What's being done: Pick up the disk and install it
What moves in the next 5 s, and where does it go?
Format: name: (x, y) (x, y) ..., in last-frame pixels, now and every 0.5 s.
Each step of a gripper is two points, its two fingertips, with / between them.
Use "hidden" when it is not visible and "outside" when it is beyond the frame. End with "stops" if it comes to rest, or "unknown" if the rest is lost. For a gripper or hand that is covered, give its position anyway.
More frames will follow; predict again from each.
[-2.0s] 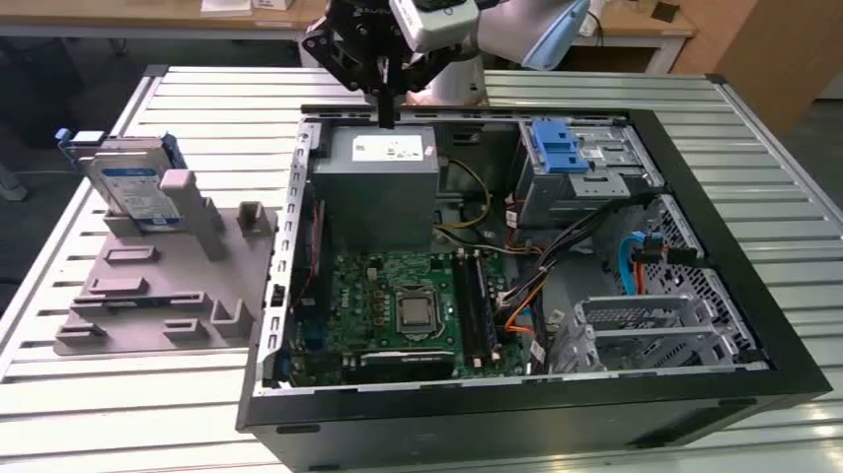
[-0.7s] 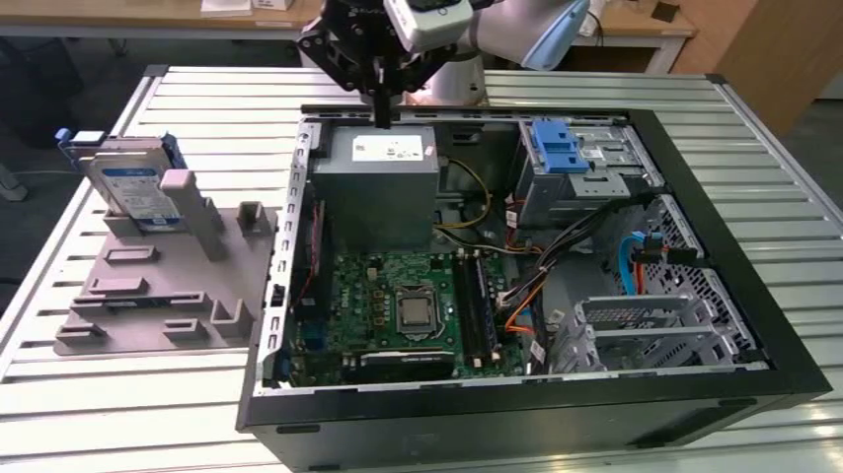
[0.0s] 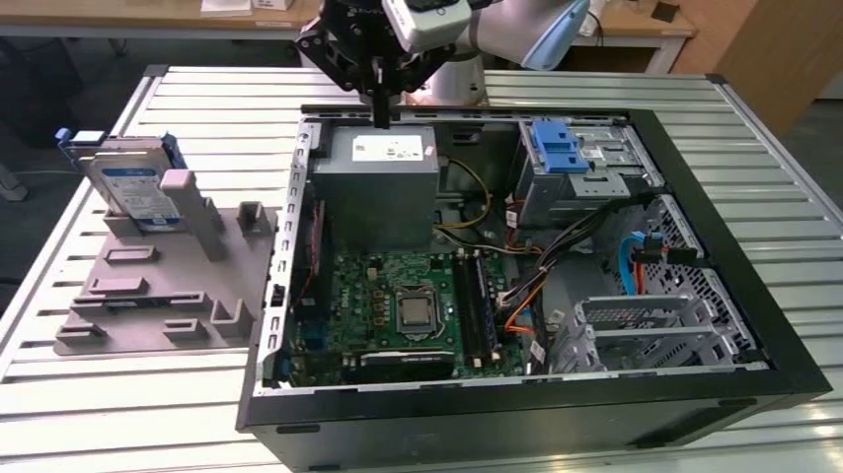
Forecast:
gripper: (387, 124)/(386, 124) (385, 124)/(384, 124) (381, 124)/(380, 124) (377, 124)/(376, 124) (372, 124)/(371, 124) (364, 123)/(363, 123) (357, 123)/(356, 123) (350, 122)/(350, 122) (346, 121)/(345, 121) stops

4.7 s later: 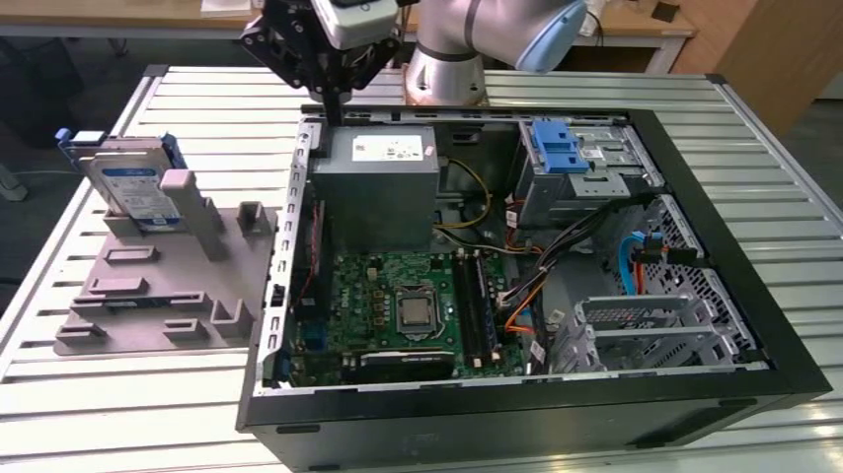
gripper: (342, 121)/(341, 121) (339, 121)/(338, 121) (336, 121)/(336, 121) (334, 121)/(333, 121) (331, 121)/(330, 121) (327, 121)/(327, 121) (326, 121)/(326, 121) (325, 121)/(325, 121) (325, 121)/(324, 121) (321, 121)/(321, 121) (317, 120)/(316, 120)

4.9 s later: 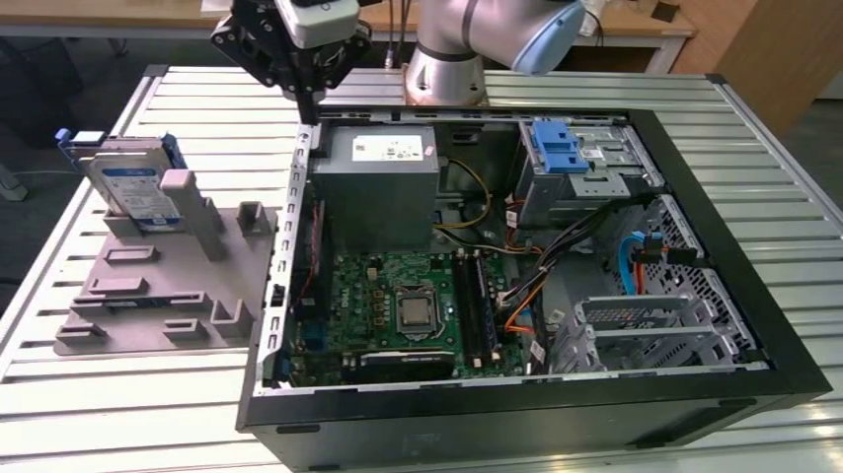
gripper: (318, 120)/(317, 120) (308, 119)/(307, 119) (293, 118)/(292, 118) (280, 117)/(279, 117) (274, 117)/(274, 117) (274, 117)/(274, 117) (272, 117)/(272, 117) (268, 117)/(267, 117) (262, 117)/(261, 117) (255, 118)/(254, 118) (245, 118)/(245, 118)

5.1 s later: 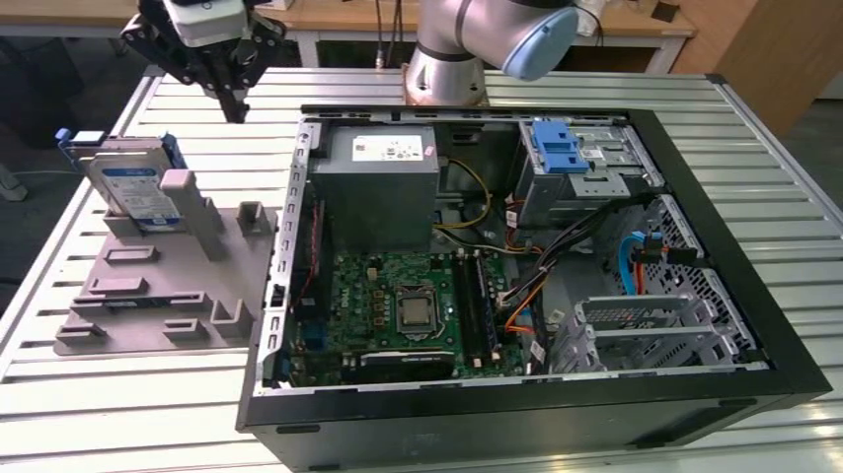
gripper: (243, 118)/(242, 118) (231, 117)/(230, 117) (216, 117)/(215, 117) (200, 116)/(200, 116) (189, 116)/(188, 116) (187, 116)/(187, 116) (177, 114)/(176, 114) (158, 112)/(157, 112) (139, 112)/(138, 112) (123, 113)/(123, 113) (107, 115)/(106, 115)

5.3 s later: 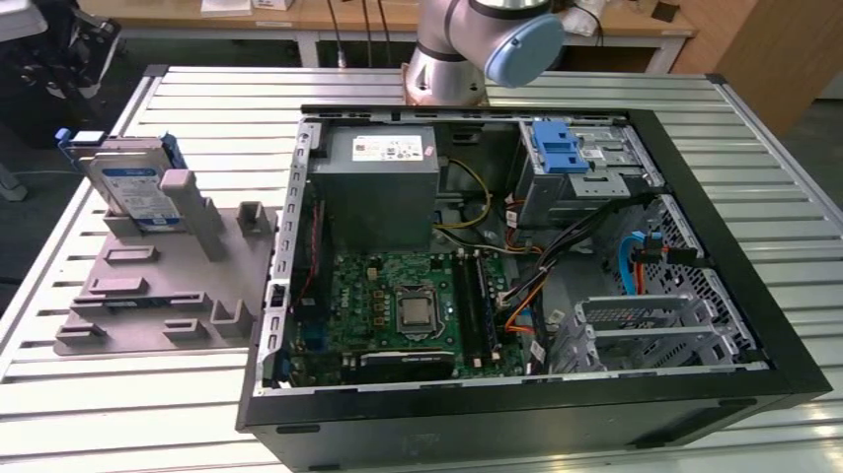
gripper: (100, 115)/(100, 115) (96, 115)/(96, 115) (90, 114)/(89, 114) (79, 113)/(78, 113) stops

